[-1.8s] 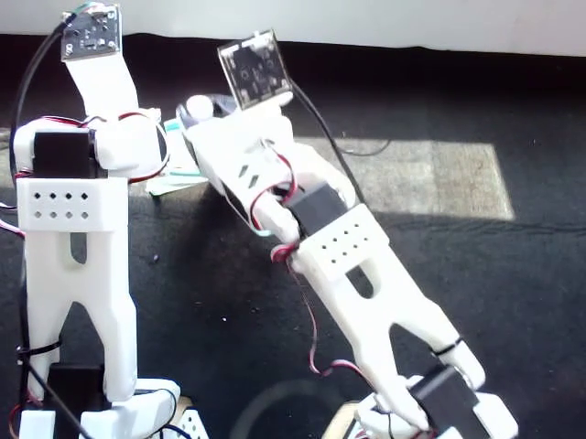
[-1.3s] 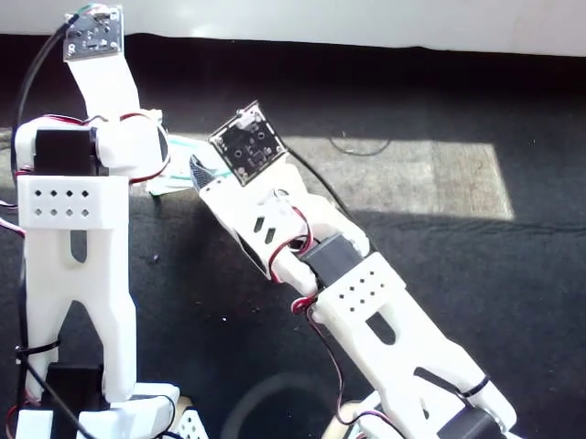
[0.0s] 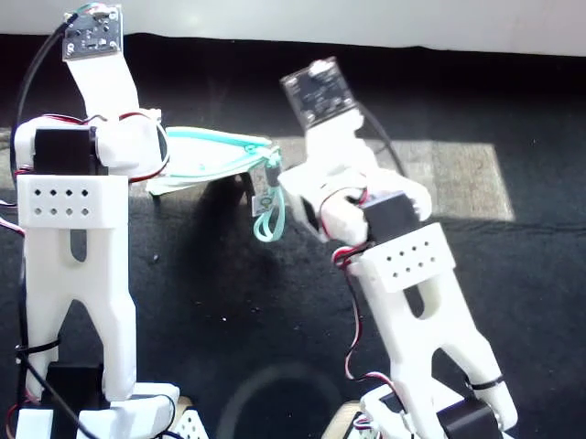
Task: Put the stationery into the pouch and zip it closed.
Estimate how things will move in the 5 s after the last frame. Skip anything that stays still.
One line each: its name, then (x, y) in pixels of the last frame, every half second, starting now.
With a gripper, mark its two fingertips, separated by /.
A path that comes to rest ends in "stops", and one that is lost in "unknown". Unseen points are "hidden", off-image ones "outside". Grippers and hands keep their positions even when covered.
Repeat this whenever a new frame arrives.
right gripper: (295, 186)/(326, 171) (266, 190)/(293, 174) (261, 181)/(287, 165) (261, 188)/(280, 173) (259, 190)/(276, 175) (257, 187)/(274, 173) (260, 185)/(278, 171) (261, 181)/(282, 169) (258, 179)/(281, 168) (256, 178)/(277, 167) (257, 172)/(275, 162)

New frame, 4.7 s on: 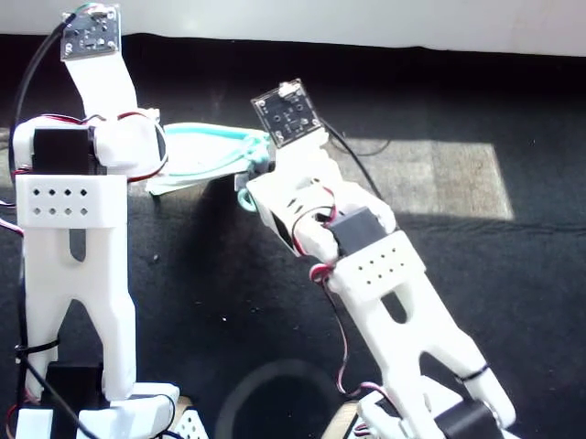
translucent mint zipper pouch: (203, 159) (204, 161) (205, 162) (205, 162) (204, 157) (201, 148) (198, 139) (197, 137) (196, 136) (194, 138) (192, 139)
left gripper: (144, 151)/(151, 149) (144, 151)/(152, 149) (145, 151)/(152, 149) (145, 148)/(152, 147) (144, 141)/(152, 139) (144, 131)/(151, 129) (143, 122)/(150, 120) stops
right gripper: (256, 174)/(275, 163) (258, 171)/(276, 161) (265, 167)/(280, 159) (272, 169)/(281, 163) (265, 171)/(273, 164) (257, 155)/(265, 148) (249, 139)/(257, 132) (244, 140)/(256, 130) (238, 150)/(255, 135) (231, 160)/(250, 142) (229, 161)/(252, 144)

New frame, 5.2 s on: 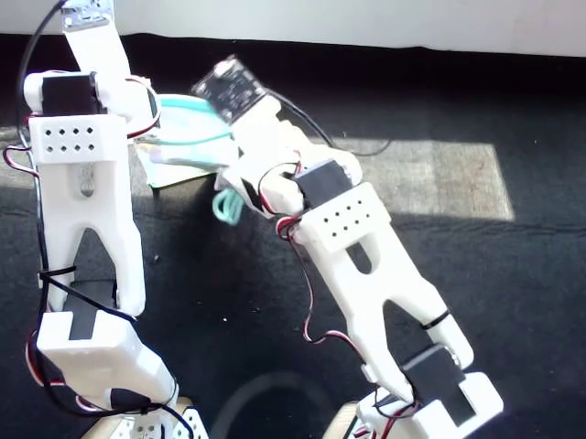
translucent mint zipper pouch: (192, 139) (192, 140) (192, 140) (201, 140) (225, 146) (245, 153) (262, 162) (271, 169) (245, 175) (230, 189) (220, 186)
white marker: (194, 151) (194, 151) (194, 151) (203, 152) (227, 162) (249, 176) (268, 191) (278, 203) (246, 200) (234, 194) (229, 184)
left gripper: (142, 123)/(149, 121) (142, 123)/(149, 121) (142, 123)/(149, 121) (133, 115)/(149, 110) (98, 98)/(139, 78) (118, 110)/(168, 92) (175, 141)/(221, 135) (212, 164)/(255, 166) (167, 155)/(210, 150) (158, 139)/(201, 132) (115, 162)/(162, 153)
right gripper: (230, 161)/(255, 145) (235, 152)/(262, 138) (233, 152)/(255, 139) (245, 135)/(254, 129) (241, 114)/(251, 107) (251, 108)/(260, 101) (269, 112)/(277, 104) (276, 117)/(284, 109) (241, 132)/(249, 123) (239, 129)/(247, 121) (236, 119)/(243, 112)

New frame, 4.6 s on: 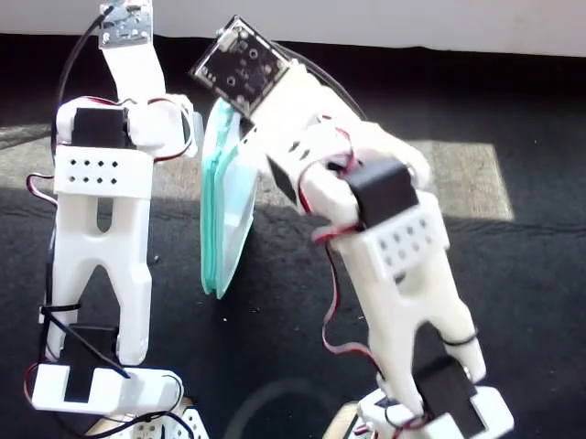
translucent mint zipper pouch: (227, 192) (218, 185) (228, 183) (229, 182) (227, 183) (220, 183) (210, 180) (205, 178) (202, 177) (199, 175) (196, 174)
white marker: (233, 193) (228, 182) (239, 183) (239, 183) (238, 183) (232, 182) (221, 182) (213, 184) (207, 187) (201, 190) (198, 191)
left gripper: (158, 135)/(201, 128) (104, 169)/(152, 159) (158, 186)/(209, 183) (152, 185)/(212, 179) (155, 196)/(228, 186) (165, 192)/(231, 183) (170, 177)/(203, 173) (176, 176)/(190, 175) (183, 182)/(193, 183) (182, 183)/(190, 184) (174, 178)/(182, 179)
right gripper: (240, 128)/(248, 120) (234, 117)/(242, 110) (234, 117)/(242, 110) (234, 117)/(242, 110) (234, 117)/(242, 110) (235, 117)/(242, 109) (235, 115)/(242, 108) (240, 123)/(249, 114) (248, 137)/(260, 127) (258, 145)/(279, 133) (245, 142)/(275, 127)

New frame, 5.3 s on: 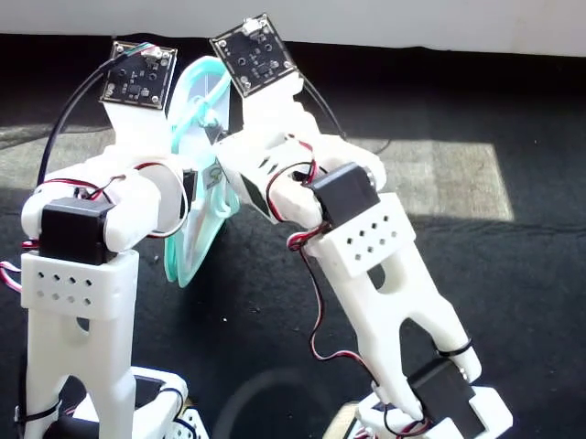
translucent mint zipper pouch: (196, 174) (194, 174) (192, 174) (187, 173) (184, 180) (184, 191) (185, 201) (189, 201) (191, 196) (195, 195) (211, 190)
white marker: (198, 191) (196, 192) (194, 192) (192, 190) (192, 195) (195, 204) (198, 211) (201, 209) (202, 198) (207, 199) (209, 199)
left gripper: (174, 178)/(182, 179) (172, 179)/(180, 180) (170, 179)/(178, 180) (166, 178)/(174, 179) (168, 181)/(176, 182) (174, 185)/(182, 188) (179, 188)/(187, 192) (179, 187)/(188, 190) (170, 183)/(178, 187) (175, 183)/(183, 186) (164, 178)/(172, 181)
right gripper: (215, 139)/(244, 122) (202, 140)/(223, 124) (195, 136)/(210, 122) (194, 131)/(205, 121) (208, 123)/(217, 115) (232, 114)/(239, 107) (253, 106)/(259, 100) (267, 106)/(274, 100) (295, 106)/(301, 101) (306, 104)/(311, 98) (319, 109)/(325, 103)

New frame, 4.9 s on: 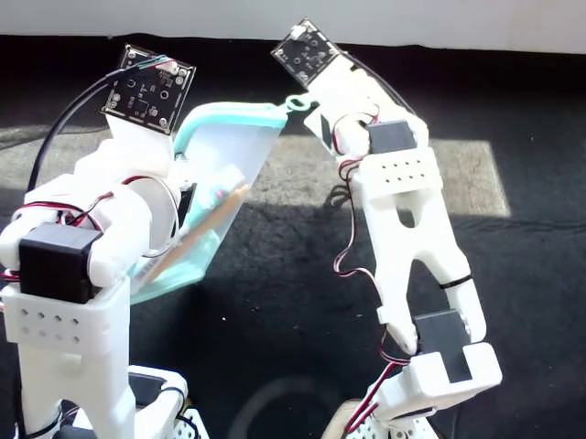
translucent mint zipper pouch: (197, 195) (268, 172) (268, 156) (254, 171) (248, 177) stops
left gripper: (175, 182)/(183, 186) (118, 162)/(128, 164) (146, 194)/(156, 196) (158, 224)/(165, 226) (150, 246)/(157, 248) (130, 251)/(138, 252) (129, 272)/(137, 273) (145, 304)/(153, 305) (158, 320)/(166, 321) stops
right gripper: (309, 106)/(314, 101) (359, 119)/(367, 114) (346, 113)/(357, 106) (330, 119)/(350, 111) (331, 117)/(356, 107) (359, 129)/(389, 120) (365, 199)/(395, 193) (356, 278)/(381, 273) (356, 303)/(379, 301) (358, 285)/(376, 286) (360, 279)/(371, 280)

